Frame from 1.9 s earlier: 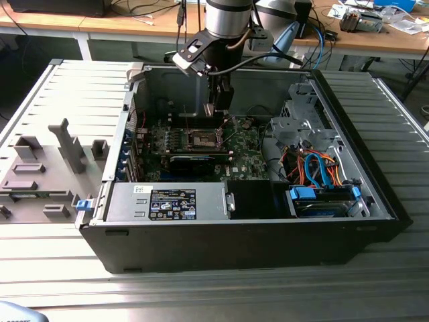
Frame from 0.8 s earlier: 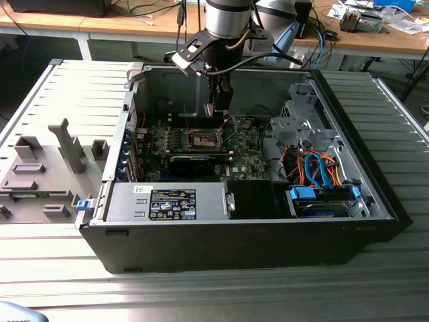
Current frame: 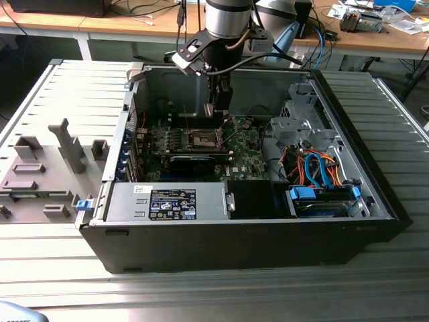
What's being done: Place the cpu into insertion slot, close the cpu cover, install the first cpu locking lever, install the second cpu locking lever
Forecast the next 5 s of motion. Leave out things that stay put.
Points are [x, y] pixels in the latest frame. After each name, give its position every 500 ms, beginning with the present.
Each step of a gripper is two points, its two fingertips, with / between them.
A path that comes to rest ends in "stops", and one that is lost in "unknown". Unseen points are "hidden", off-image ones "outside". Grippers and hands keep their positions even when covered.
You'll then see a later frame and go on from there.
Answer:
square CPU chip: [214, 110] [214, 111] [214, 111] [214, 112] [214, 112] [214, 113] [214, 114] [213, 117] [213, 119] stops
gripper: [217, 120]/[214, 107] [216, 121]/[214, 108] [216, 122]/[214, 109] [216, 122]/[213, 109] [216, 122]/[213, 109] [216, 123]/[213, 110] [216, 123]/[213, 110] [216, 127]/[213, 114] [215, 128]/[213, 115] [215, 131]/[212, 118] [215, 132]/[212, 119]

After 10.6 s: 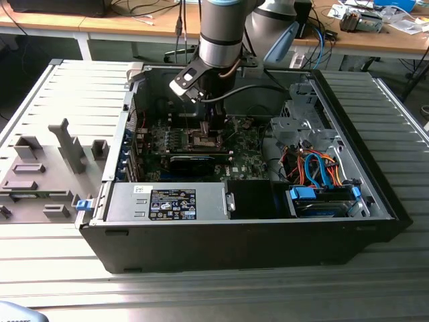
square CPU chip: [210, 128] [210, 129] [210, 131] [210, 132] [209, 133] [209, 134] stops
gripper: [213, 138]/[210, 125] [212, 139]/[210, 126] [212, 141]/[209, 128] [212, 142]/[209, 130] [211, 143]/[209, 130] [211, 143]/[209, 130] [209, 144]/[207, 131] stops

